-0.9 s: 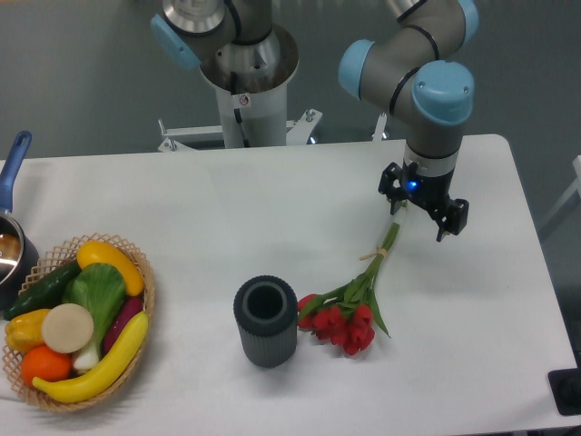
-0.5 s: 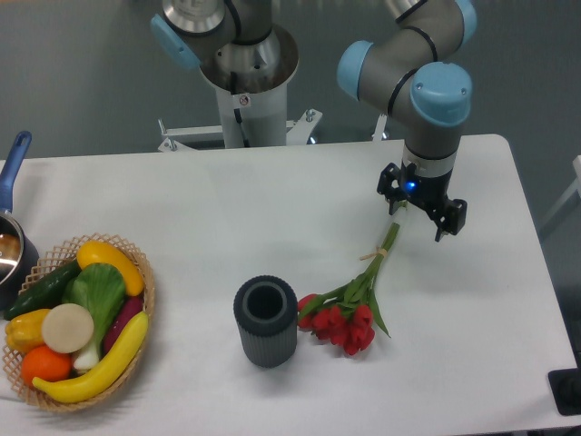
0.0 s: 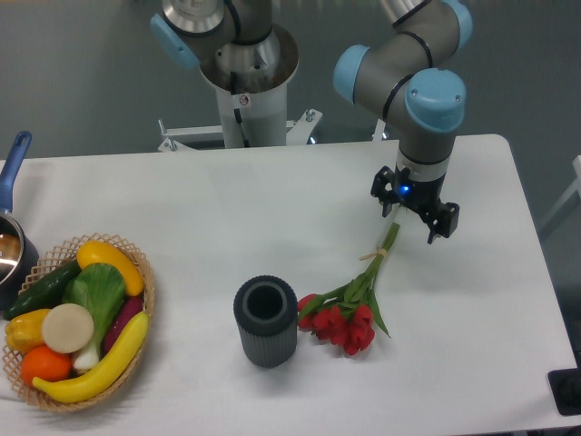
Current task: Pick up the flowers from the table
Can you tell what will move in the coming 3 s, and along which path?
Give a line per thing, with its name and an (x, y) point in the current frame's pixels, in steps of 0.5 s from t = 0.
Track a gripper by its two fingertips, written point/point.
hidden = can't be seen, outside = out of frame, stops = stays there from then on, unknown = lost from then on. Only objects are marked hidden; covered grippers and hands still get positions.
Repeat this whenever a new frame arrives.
bunch of red tulips: (356, 296) (356, 296) (356, 296) (356, 296) (356, 296) (357, 296) (375, 288)
gripper: (432, 239)/(389, 214) (413, 248)/(372, 225) (400, 271)/(358, 250) (392, 278)/(351, 257) (389, 287)/(355, 269) (372, 279)/(372, 279) (390, 272)/(390, 272)

